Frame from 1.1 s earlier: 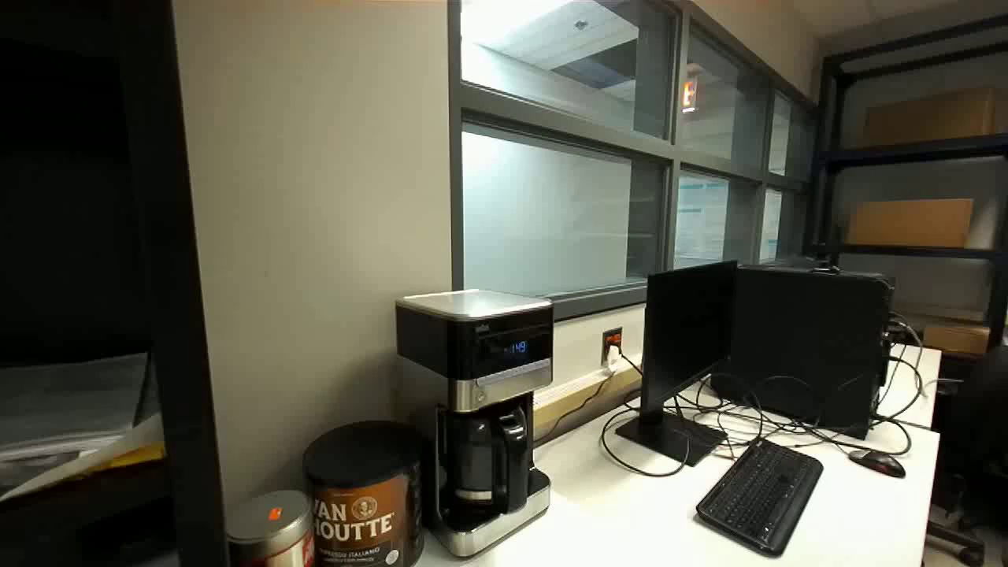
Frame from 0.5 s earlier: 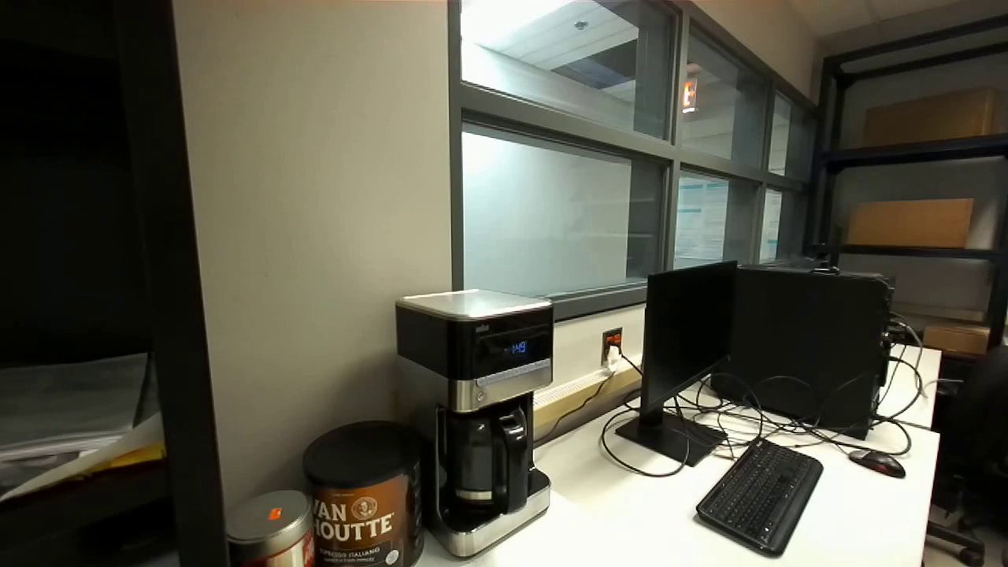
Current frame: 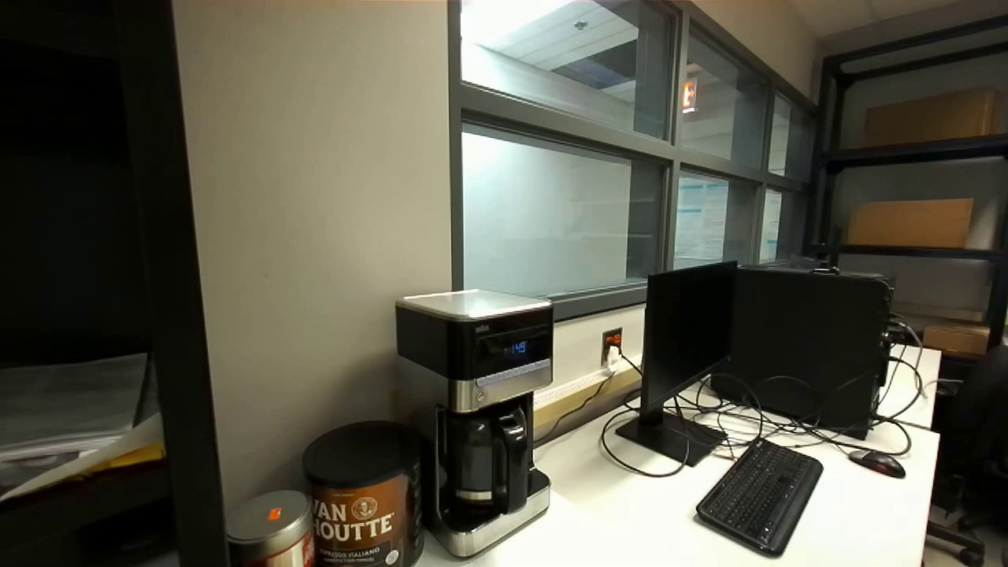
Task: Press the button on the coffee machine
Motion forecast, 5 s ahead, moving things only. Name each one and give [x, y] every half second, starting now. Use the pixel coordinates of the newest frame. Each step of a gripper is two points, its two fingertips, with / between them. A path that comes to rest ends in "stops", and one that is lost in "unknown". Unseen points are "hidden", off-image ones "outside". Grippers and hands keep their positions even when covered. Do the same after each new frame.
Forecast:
gripper: outside [967, 409]/outside [849, 380]/[897, 443] [749, 356]/[785, 413] [685, 370]/[697, 393] [634, 380]/[635, 381] [587, 369]/[587, 369] [546, 386]/[546, 386] [523, 395]/[523, 395] [511, 396]/[512, 396] [504, 396]/[504, 396]

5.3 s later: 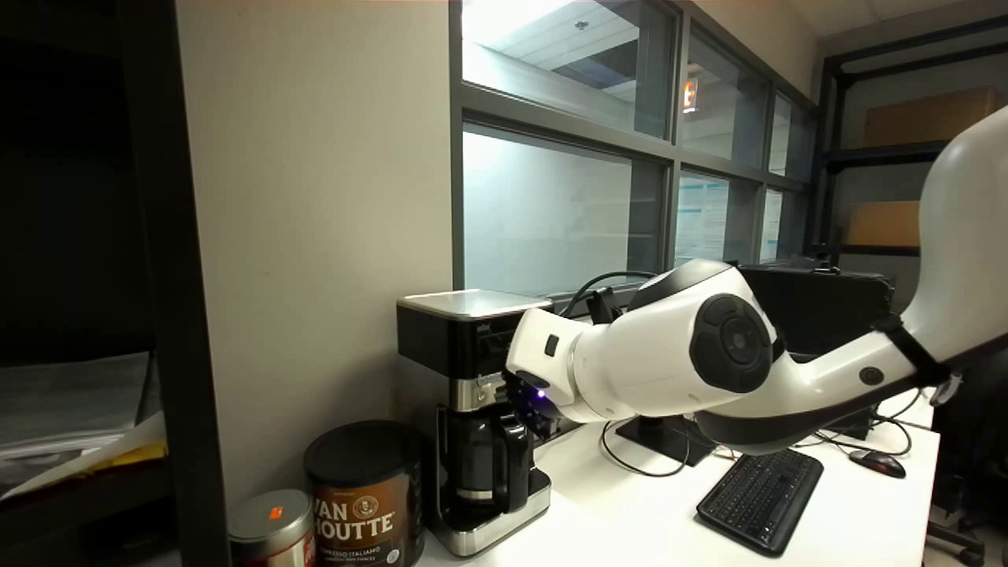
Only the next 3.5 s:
gripper: [501, 395]/[501, 396] [496, 396]/[496, 397] [489, 400]/[489, 401] [482, 403]/[482, 404] stops

